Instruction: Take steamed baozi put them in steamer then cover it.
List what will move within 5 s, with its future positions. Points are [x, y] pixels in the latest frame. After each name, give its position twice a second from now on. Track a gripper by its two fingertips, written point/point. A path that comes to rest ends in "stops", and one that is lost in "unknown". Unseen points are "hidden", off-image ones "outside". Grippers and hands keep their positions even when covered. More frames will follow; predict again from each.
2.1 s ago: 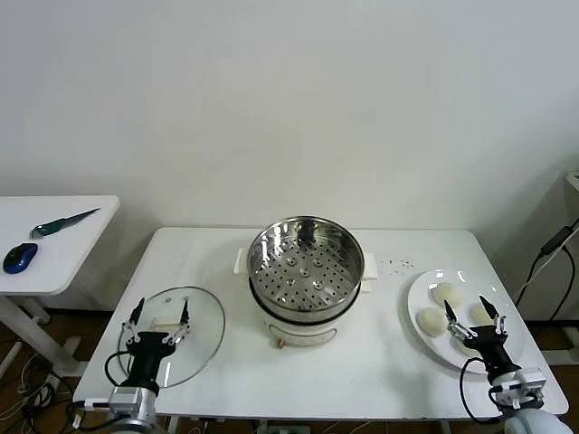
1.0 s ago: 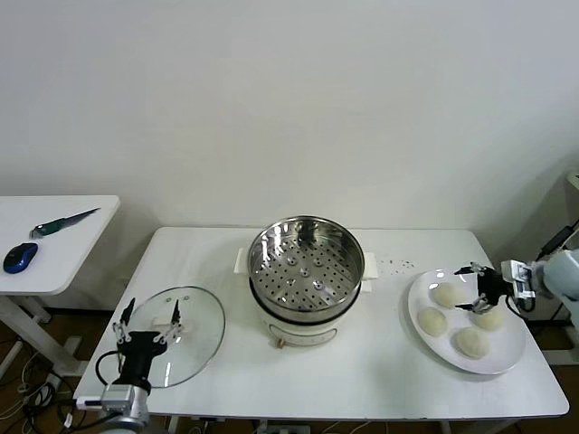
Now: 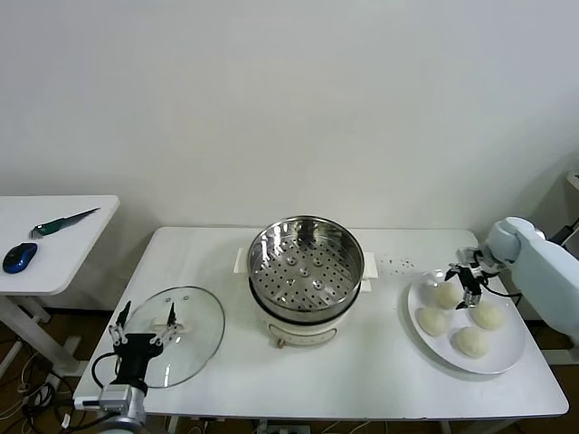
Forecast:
white baozi: [447, 295] [445, 294] [442, 271] [386, 248] [329, 225] [304, 240] [303, 248] stops
robot's left gripper: [130, 300]/[172, 302] [129, 301]/[171, 303] [124, 304]/[168, 305] [127, 307]/[170, 308] [126, 304]/[170, 305] [124, 306]/[167, 307] [123, 309]/[166, 309] [119, 310]/[164, 311] [120, 315]/[164, 316] [116, 318]/[161, 319] [114, 321]/[159, 321]
robot's right gripper: [446, 284]/[456, 312] [445, 284]/[453, 308] [421, 238]/[436, 260] [352, 204]/[378, 219] [301, 224]/[329, 228] [291, 248]/[319, 248] [290, 246]/[322, 247] [330, 217]/[361, 233] [412, 255]/[427, 287] [436, 298]/[445, 330] [434, 309]/[441, 340]

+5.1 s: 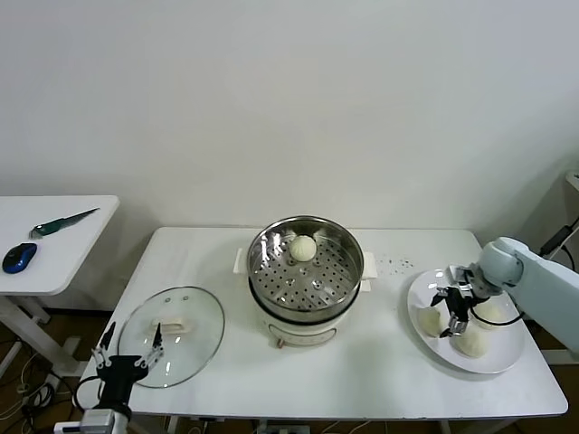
white baozi: [432, 321] [430, 320] [408, 264] [364, 225] [304, 232] [279, 262] [276, 275] stops
robot's left gripper: [115, 321]/[159, 322] [116, 321]/[160, 321] [118, 323]/[162, 324] [127, 322]/[171, 324] [127, 320]/[171, 323] [124, 321]/[168, 324] [124, 321]/[168, 324] [125, 322]/[168, 325] [125, 318]/[169, 321] [120, 319]/[164, 321] [117, 321]/[161, 323]
robot's right gripper: [433, 310]/[440, 340] [430, 308]/[436, 334] [415, 246]/[420, 271] [345, 203]/[351, 230] [287, 233]/[294, 259] [278, 260]/[285, 285] [278, 256]/[287, 286] [343, 230]/[354, 261] [427, 275]/[440, 309] [469, 316]/[483, 351] [468, 325]/[482, 359]

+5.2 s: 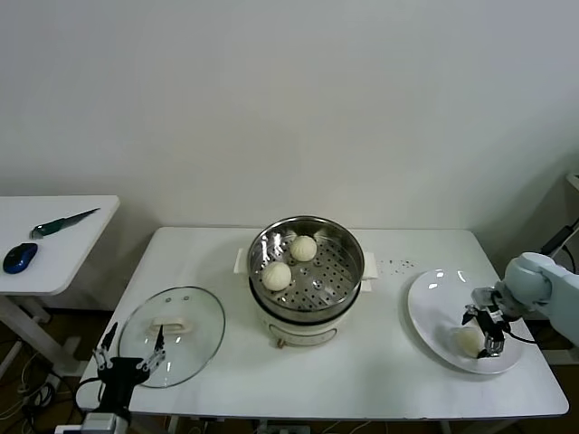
white baozi: [471, 342] [470, 335] [441, 273] [375, 240] [335, 265] [309, 295] stops
robot's right gripper: [467, 328]/[481, 361] [466, 326]/[479, 352] [427, 253]/[447, 274] [350, 232]/[379, 241] [304, 277]/[333, 275] [294, 302]/[326, 297] [296, 280]/[332, 279] [360, 229]/[386, 254] [446, 267]/[459, 298] [485, 294]/[497, 326] [488, 303]/[499, 333]

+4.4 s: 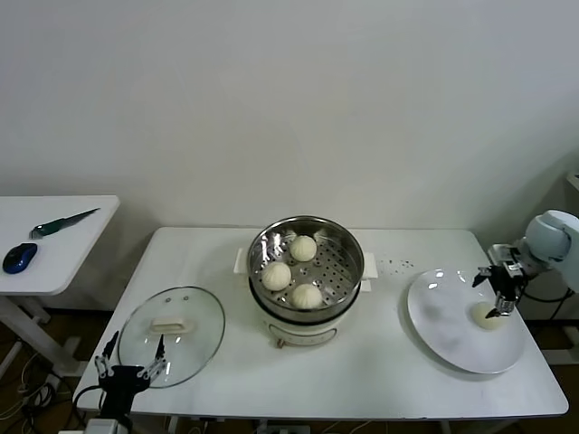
white baozi: [487, 316] [485, 316] [486, 316] [477, 293] [433, 243] [370, 224] [337, 250] [335, 265] stops
robot's left gripper: [118, 330]/[162, 332] [119, 332]/[163, 334] [118, 332]/[162, 335] [118, 331]/[162, 334] [123, 330]/[167, 333] [130, 323]/[173, 328] [128, 322]/[171, 327] [128, 322]/[171, 327] [128, 321]/[171, 325] [126, 316]/[169, 321] [126, 306]/[168, 315]
robot's right gripper: [481, 291]/[492, 323] [489, 302]/[500, 333] [486, 305]/[497, 334] [485, 295]/[493, 319] [430, 223]/[435, 246] [362, 212]/[368, 237] [339, 241]/[346, 265] [336, 256]/[343, 282] [336, 246]/[344, 275] [340, 221]/[344, 253] [351, 201]/[336, 231]

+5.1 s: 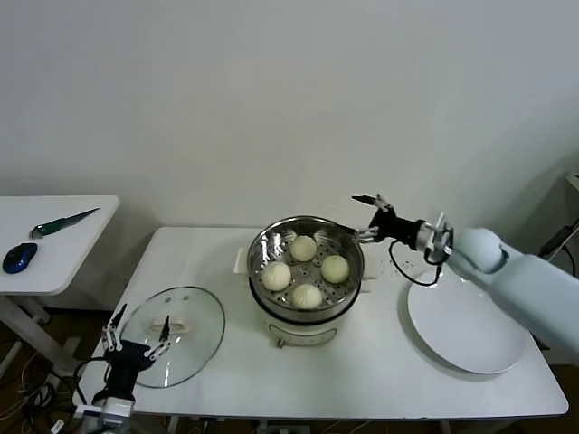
glass lid with white handle: [172, 336] [172, 336] [172, 336] [172, 336] [172, 336] [169, 334] [155, 328] [139, 305] [191, 275] [237, 262] [268, 262]
robot's left gripper: [126, 304]/[168, 314] [144, 310]/[166, 334] [155, 310]/[163, 334] [164, 302]/[169, 324] [166, 292]/[172, 313] [169, 297]/[173, 307] [161, 295]/[162, 297] [135, 269]/[136, 272] [186, 233]/[187, 235] [258, 218]/[259, 220] [303, 215]/[304, 218]
robot's right gripper: [357, 200]/[339, 228] [419, 211]/[391, 224] [456, 244]/[426, 250] [469, 256]/[437, 261] [469, 264]/[437, 269] [469, 267]/[437, 272] [469, 266]/[438, 271] [466, 266]/[435, 272] [459, 267]/[429, 274] [465, 272]/[434, 278] [470, 276]/[439, 282]

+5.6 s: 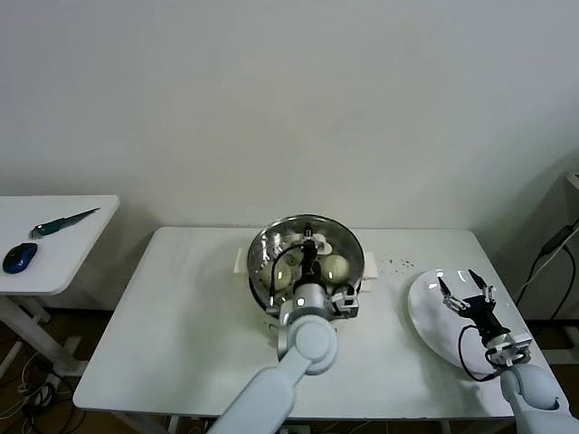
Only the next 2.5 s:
robot's left gripper: [308, 223]/[308, 226] [306, 225]/[306, 228] [308, 227]/[308, 232] [306, 224]/[307, 245] [280, 227]/[286, 255] [172, 245]/[204, 267]

